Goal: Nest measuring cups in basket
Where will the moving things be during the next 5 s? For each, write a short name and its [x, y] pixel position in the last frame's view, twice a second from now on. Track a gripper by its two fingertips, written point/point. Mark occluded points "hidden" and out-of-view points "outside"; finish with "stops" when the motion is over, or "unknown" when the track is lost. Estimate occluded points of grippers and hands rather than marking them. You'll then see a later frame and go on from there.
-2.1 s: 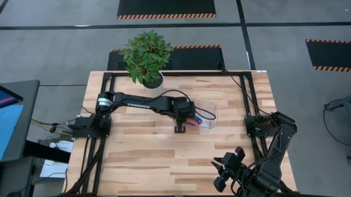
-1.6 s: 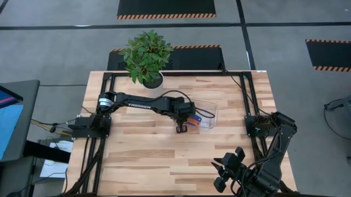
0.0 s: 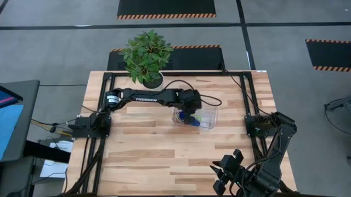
clear plastic basket: [195, 115] [195, 115] [193, 118] [191, 120] stops
dark blue measuring cup: [188, 119] [190, 120] [190, 122] [188, 124] [187, 126] [186, 126] [186, 126] [186, 126] [186, 128] stops
light blue measuring cup: [188, 119] [190, 122] [189, 126] [187, 128] stops
robot's left gripper: [197, 110]/[197, 110] [183, 113]/[183, 113] [178, 125]/[178, 125] [174, 131]/[174, 131] [191, 121]/[191, 121] [196, 116]/[196, 116] [196, 117]/[196, 117] [193, 119]/[193, 119] [192, 126]/[192, 126] [192, 122]/[192, 122] [194, 123]/[194, 123]
robot's right gripper: [210, 166]/[212, 162] [209, 169]/[212, 165] [210, 171]/[213, 167] [211, 173]/[213, 169] [210, 172]/[212, 168] [209, 172]/[212, 168] [209, 173]/[211, 169] [209, 174]/[211, 169] [210, 174]/[212, 170] stops

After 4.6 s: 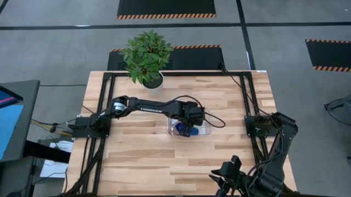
robot's left gripper: [193, 122]/[193, 122] [193, 123]/[193, 123] [195, 127]/[195, 127] [183, 123]/[183, 123] [167, 146]/[167, 146] [147, 150]/[147, 150] [131, 150]/[131, 150] [133, 135]/[133, 135] [136, 127]/[136, 127] [138, 121]/[138, 121] [138, 115]/[138, 115]
robot's right gripper: [209, 176]/[211, 172] [209, 177]/[211, 172] [209, 178]/[211, 174] [208, 180]/[210, 176] [207, 181]/[208, 176] [220, 187]/[218, 181] [214, 178]/[211, 173] [226, 148]/[224, 144] [228, 143]/[226, 139] [232, 141]/[230, 137] [227, 134]/[225, 130]

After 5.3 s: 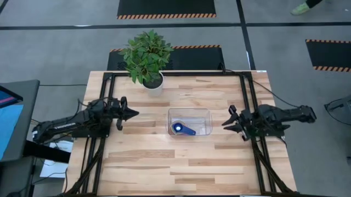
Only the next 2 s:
robot's left gripper: [139, 114]/[139, 114] [139, 105]/[139, 105] stops

